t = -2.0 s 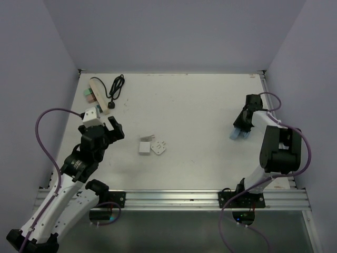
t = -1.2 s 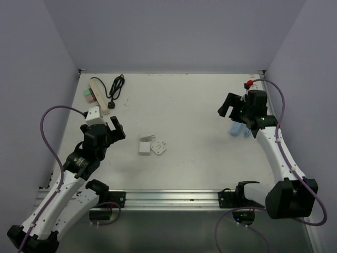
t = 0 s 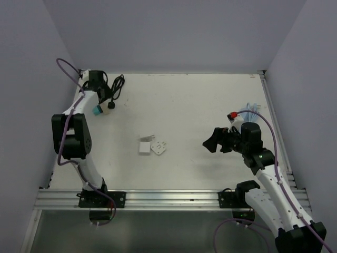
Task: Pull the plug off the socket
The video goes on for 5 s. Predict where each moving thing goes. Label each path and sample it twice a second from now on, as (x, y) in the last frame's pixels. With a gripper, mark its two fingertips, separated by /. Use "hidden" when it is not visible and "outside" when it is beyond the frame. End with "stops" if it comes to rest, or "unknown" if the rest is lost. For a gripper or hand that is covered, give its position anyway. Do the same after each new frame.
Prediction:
beige power strip with red sockets: (99, 97) (101, 95) (125, 93) (175, 106) (195, 126) (195, 128) (195, 129) (195, 129) (195, 129) (194, 132) (190, 135)
teal plug: (97, 110) (98, 109) (121, 107) (168, 120) (185, 139) (186, 141) (186, 141) (186, 141) (186, 141) (186, 145) (183, 149)
green plug: hidden hidden hidden hidden hidden hidden (187, 117) hidden hidden (185, 121) (180, 124)
pink plug: hidden hidden hidden hidden hidden (187, 125) (187, 125) (187, 125) (187, 125) (185, 128) (181, 132)
bundled black power cord: (116, 89) (116, 89) (135, 88) (190, 104) (211, 122) (212, 124) (212, 124) (212, 124) (212, 124) (213, 123) (214, 121)
robot's left gripper: (96, 104)/(108, 96) (101, 102)/(104, 100) (123, 99)/(126, 98) (173, 112)/(177, 112) (191, 133)/(197, 133) (183, 121)/(201, 120) (122, 110)/(140, 106) (107, 126)/(126, 123) (107, 126)/(127, 123) (111, 125)/(130, 123) (138, 136)/(154, 134)
robot's right gripper: (203, 143)/(217, 141) (203, 144)/(216, 142) (203, 144)/(216, 142) (203, 143)/(217, 142) (204, 143)/(217, 141) (205, 143)/(219, 141) (199, 135)/(214, 135) (189, 128)/(203, 128) (191, 133)/(200, 133) (191, 133)/(197, 133) (184, 142)/(189, 142)

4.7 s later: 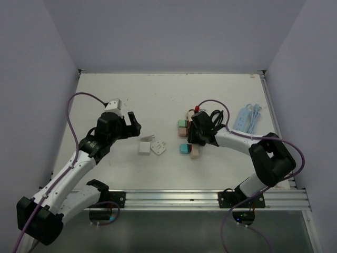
beige power strip with red sockets: (193, 134) (188, 136) (185, 137) (185, 137) (185, 137) (183, 136) (180, 134) (178, 133) (176, 132) (180, 129) (184, 128)
teal plug: (185, 149) (182, 150) (180, 151) (180, 151) (180, 150) (178, 149) (175, 147) (172, 145) (170, 142) (173, 140) (178, 139)
green plug: (183, 123) (178, 124) (174, 125) (175, 125) (175, 125) (172, 123) (170, 121) (168, 120) (167, 118) (171, 115) (175, 114)
pink plug: (183, 132) (179, 133) (176, 133) (177, 133) (176, 133) (174, 131) (171, 129) (169, 128) (168, 126) (172, 123) (176, 122)
robot's left gripper: (123, 128)/(140, 126) (153, 147)/(169, 144) (167, 152)/(180, 149) (176, 152)/(183, 150) (178, 152)/(182, 150) (176, 150)/(180, 148) (172, 147)/(176, 145) (169, 145)/(173, 143) (167, 143)/(171, 142) (164, 131)/(165, 131) (161, 135)/(172, 131)
robot's right gripper: (189, 140)/(194, 140) (182, 142)/(186, 142) (181, 142)/(186, 142) (181, 142)/(186, 142) (182, 141)/(187, 142) (180, 139)/(184, 140) (178, 138)/(182, 139) (176, 137)/(180, 139) (174, 136)/(179, 138) (178, 133)/(183, 135) (181, 132)/(186, 134)

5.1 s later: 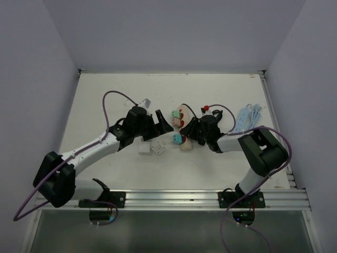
beige power strip with red sockets: (185, 128) (186, 129) (186, 130) (185, 130) (185, 130) (185, 131) (186, 131) (184, 132) (183, 132) (180, 131) (178, 131)
teal plug: (179, 139) (180, 140) (181, 141) (181, 142) (181, 143) (181, 143) (180, 144) (179, 144) (177, 144) (174, 144) (171, 142)
robot's left gripper: (159, 134)/(172, 129) (145, 126)/(160, 121) (157, 143)/(173, 140) (172, 145)/(185, 141) (177, 143)/(185, 140) (179, 143)/(183, 141) (179, 144)/(182, 142) (177, 144)/(180, 142) (176, 144)/(179, 142) (172, 143)/(176, 140) (169, 141)/(172, 139)
robot's right gripper: (182, 132)/(186, 134) (183, 133)/(187, 134) (182, 134)/(186, 135) (182, 135)/(186, 135) (182, 135)/(186, 136) (181, 135)/(185, 136) (180, 137)/(186, 138) (180, 138)/(186, 139) (179, 138)/(183, 139) (178, 139)/(181, 140) (175, 138)/(179, 140)

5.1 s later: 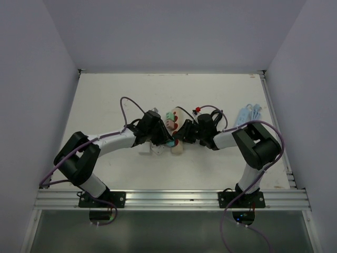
teal plug: (170, 142) (171, 139) (174, 139) (176, 140) (177, 142) (177, 143) (177, 143) (177, 144) (176, 143) (174, 142) (172, 140)
robot's left gripper: (168, 141)/(172, 139) (165, 126)/(165, 126) (166, 135)/(177, 130) (172, 144)/(181, 141) (177, 142)/(180, 141) (176, 144)/(179, 142) (176, 144)/(179, 142) (177, 144)/(180, 143) (176, 144)/(180, 142) (175, 143)/(179, 142) (170, 140)/(174, 138)
robot's right gripper: (175, 138)/(179, 140) (176, 136)/(180, 138) (179, 136)/(182, 137) (179, 136)/(182, 137) (179, 136)/(184, 138) (188, 140)/(197, 142) (186, 153)/(195, 154) (181, 152)/(190, 152) (179, 150)/(184, 150) (179, 149)/(183, 150) (177, 146)/(181, 146)

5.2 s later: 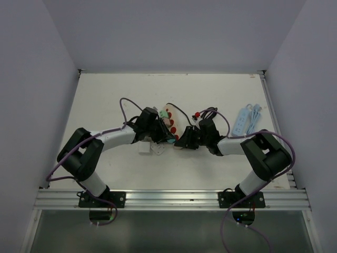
beige power strip with red sockets: (174, 126) (179, 125) (183, 124) (183, 124) (184, 124) (185, 125) (185, 126) (184, 130) (183, 134) (184, 136) (183, 138)
teal plug: (171, 139) (170, 126) (162, 119) (141, 121) (137, 126) (141, 128) (142, 129) hidden hidden hidden hidden
green plug: (164, 114) (170, 112) (174, 111) (174, 111) (175, 112) (176, 113) (176, 113) (174, 118) (173, 122) (174, 124) (174, 126)
pink plug: (166, 122) (172, 119) (175, 118) (175, 118) (176, 120) (177, 120) (177, 121) (176, 126) (175, 131) (175, 132) (176, 135)
robot's left gripper: (170, 139)/(174, 137) (173, 140)/(177, 138) (169, 122)/(173, 119) (138, 118)/(141, 115) (133, 129)/(138, 124) (129, 136)/(137, 128) (134, 129)/(145, 121) (159, 133)/(172, 127) (169, 131)/(179, 126) (175, 132)/(179, 130) (175, 134)/(179, 132)
robot's right gripper: (177, 145)/(181, 146) (179, 146)/(183, 147) (183, 143)/(186, 144) (183, 143)/(186, 144) (184, 143)/(187, 144) (185, 144)/(189, 145) (184, 146)/(188, 146) (185, 151)/(188, 151) (186, 155)/(189, 155) (185, 156)/(189, 157) (183, 155)/(191, 156)

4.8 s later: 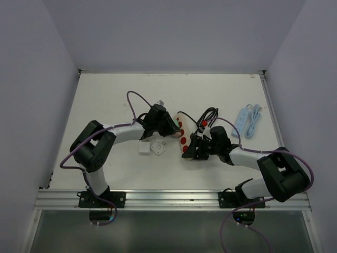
beige power strip with red sockets: (184, 136) (182, 142) (183, 145) (182, 145) (178, 144) (177, 144) (177, 144) (178, 143) (182, 141) stops
green plug: (174, 124) (174, 129) (174, 131) (174, 131) (168, 131) (167, 130) (166, 130) (168, 130) (173, 128) stops
pink plug: (176, 133) (175, 138) (175, 140) (175, 140) (170, 140) (169, 139) (168, 139) (170, 138) (174, 136) stops
robot's left gripper: (175, 132)/(179, 130) (175, 137)/(178, 135) (175, 139)/(179, 138) (174, 139)/(178, 138) (169, 139)/(172, 137) (167, 139)/(171, 137) (168, 139)/(172, 137) (165, 136)/(168, 134) (165, 131)/(174, 125) (169, 138)/(178, 133) (174, 137)/(178, 135)
robot's right gripper: (182, 156)/(190, 157) (182, 150)/(190, 151) (176, 146)/(183, 147) (178, 148)/(183, 148) (175, 148)/(179, 149) (174, 147)/(178, 148) (176, 148)/(180, 149) (176, 146)/(180, 148) (180, 145)/(183, 146) stops

